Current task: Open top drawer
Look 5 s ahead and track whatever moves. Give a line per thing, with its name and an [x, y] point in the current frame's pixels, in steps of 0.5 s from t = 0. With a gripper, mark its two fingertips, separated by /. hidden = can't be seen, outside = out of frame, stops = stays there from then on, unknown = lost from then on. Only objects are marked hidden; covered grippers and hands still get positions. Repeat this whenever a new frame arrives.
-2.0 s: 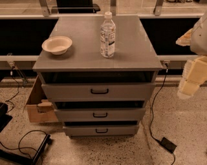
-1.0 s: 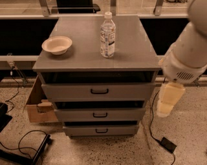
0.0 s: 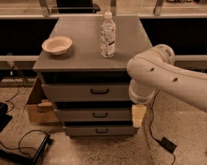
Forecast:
gray drawer with black handle: [99, 86] [99, 86] [99, 86] [99, 86] [98, 88] [98, 91] [98, 97] [98, 102] [98, 101] stops
robot gripper with yellow fingers: [137, 126]/[137, 83] [135, 121]/[135, 81] [135, 115]/[135, 77] [134, 111]/[134, 78] [133, 110]/[133, 85] [131, 110]/[131, 93] [133, 112]/[133, 104] [134, 119]/[133, 108] [133, 121]/[133, 105] [132, 126]/[133, 100] [132, 131]/[133, 96]

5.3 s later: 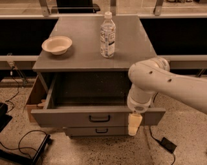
gray drawer with black handle: [98, 100] [98, 104] [98, 111] [98, 112] [98, 114] [98, 116] [98, 118] [98, 120] stops
robot gripper with yellow fingers: [132, 134]/[133, 93] [130, 142]/[131, 118] [131, 139]/[131, 132] [132, 141]/[133, 135] [134, 144]/[134, 138] [135, 149]/[135, 142] [136, 154]/[136, 147] [137, 157]/[137, 150] [137, 158]/[137, 151] [138, 164]/[138, 138] [140, 164]/[139, 126]

